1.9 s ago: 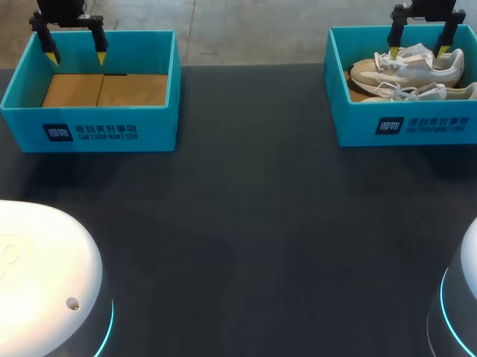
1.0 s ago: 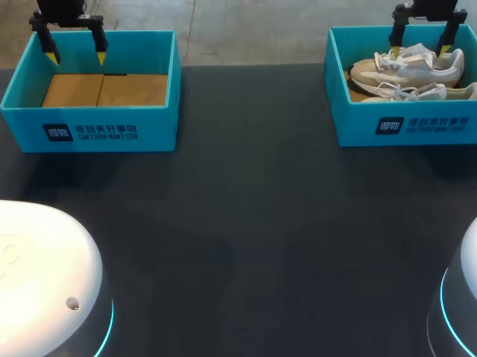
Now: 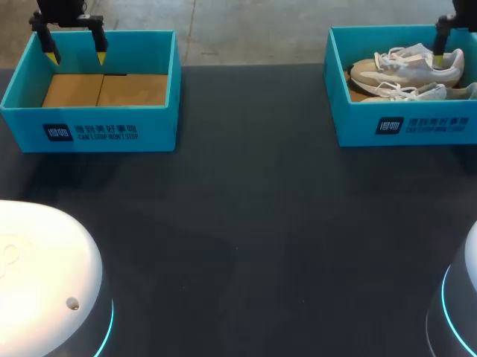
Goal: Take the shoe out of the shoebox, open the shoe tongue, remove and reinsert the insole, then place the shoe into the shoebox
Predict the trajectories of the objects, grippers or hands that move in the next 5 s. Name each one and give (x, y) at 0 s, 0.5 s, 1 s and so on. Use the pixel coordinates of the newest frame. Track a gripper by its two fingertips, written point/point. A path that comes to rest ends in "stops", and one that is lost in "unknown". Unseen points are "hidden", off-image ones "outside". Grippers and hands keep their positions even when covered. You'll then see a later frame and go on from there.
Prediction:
robot's right gripper: (440, 65)/outside (445, 77)/outside (454, 83)/outside (458, 87)/outside (463, 92)/outside (465, 98)/outside (462, 103)/outside (457, 107)/outside (455, 112)/outside (459, 113)/outside (466, 114)/(474, 115)

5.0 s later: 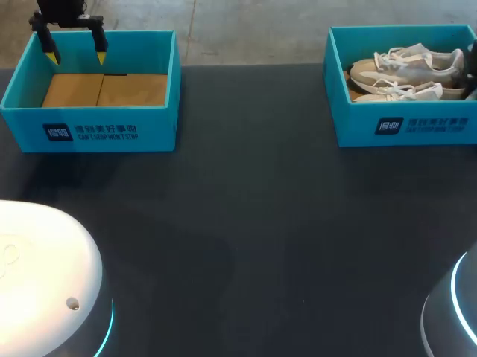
white sneaker: (412, 100) (414, 94) (415, 86) (417, 71) (418, 47) (413, 34) (405, 39) (401, 49) (371, 78) (341, 107) (315, 137)
robot's right gripper: (466, 114)/(474, 115) (465, 105)/(471, 105) (470, 94)/(475, 94) (476, 76)/outside outside outside (476, 45)/outside outside (446, 79)/(454, 79) (410, 114)/(417, 114) (373, 153)/(380, 153)

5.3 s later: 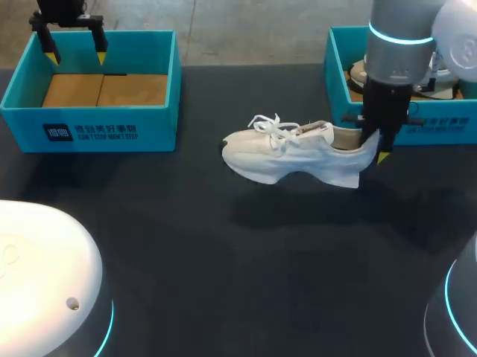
white sneaker: (300, 155) (286, 176) (266, 212) (260, 234) (246, 245) (240, 248) stops
robot's right gripper: (368, 160)/(375, 161) (357, 177)/(364, 177) (337, 215)/(343, 215) (331, 236)/(338, 236) (317, 243)/(324, 243) (308, 245)/(314, 245) (309, 246)/(315, 246) (299, 246)/(317, 247) (280, 241)/(321, 244) (286, 231)/(329, 233) (298, 215)/(341, 213)

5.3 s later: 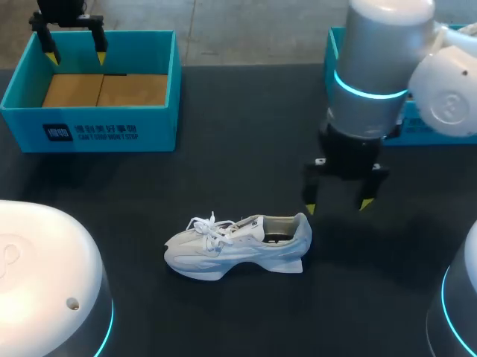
robot's right gripper: (313, 212)/(356, 207) (327, 216)/(360, 198) (334, 217)/(361, 198) (338, 204)/(353, 182) (348, 212)/(361, 184) (347, 211)/(359, 181) (349, 222)/(353, 187) (349, 231)/(352, 195) (352, 239)/(351, 202) (363, 246)/(356, 209) (367, 252)/(360, 216)

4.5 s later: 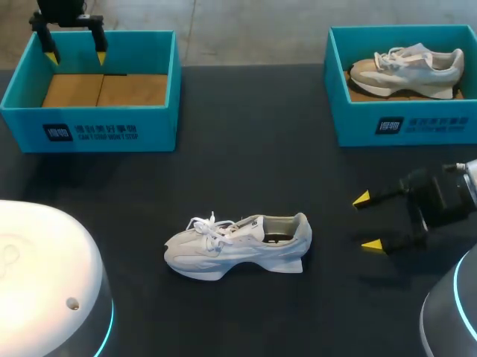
robot's right gripper: (363, 246)/(356, 209) (367, 252)/(360, 216) (364, 252)/(359, 218) (347, 255)/(346, 222) (325, 257)/(326, 224) (308, 258)/(311, 226) (299, 258)/(301, 226) (294, 261)/(297, 229) (288, 262)/(291, 229) (285, 263)/(286, 230) (277, 264)/(278, 231)

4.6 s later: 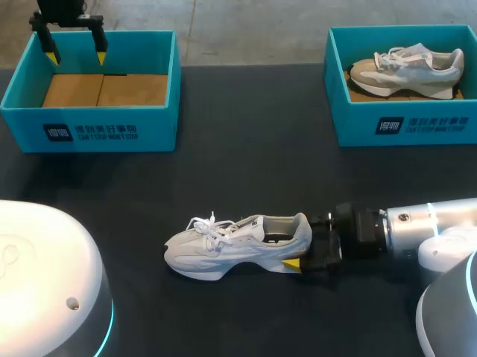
robot's left gripper: (61, 62)/(100, 61) (61, 62)/(100, 61) (61, 62)/(100, 61) (61, 62)/(100, 61) (90, 68)/(130, 66) (141, 109)/(181, 108) (165, 123)/(206, 123) (177, 138)/(219, 138) (204, 183)/(248, 185) (226, 214)/(270, 219) (233, 221)/(276, 227)
robot's right gripper: (283, 263)/(285, 230) (276, 264)/(277, 231) stops

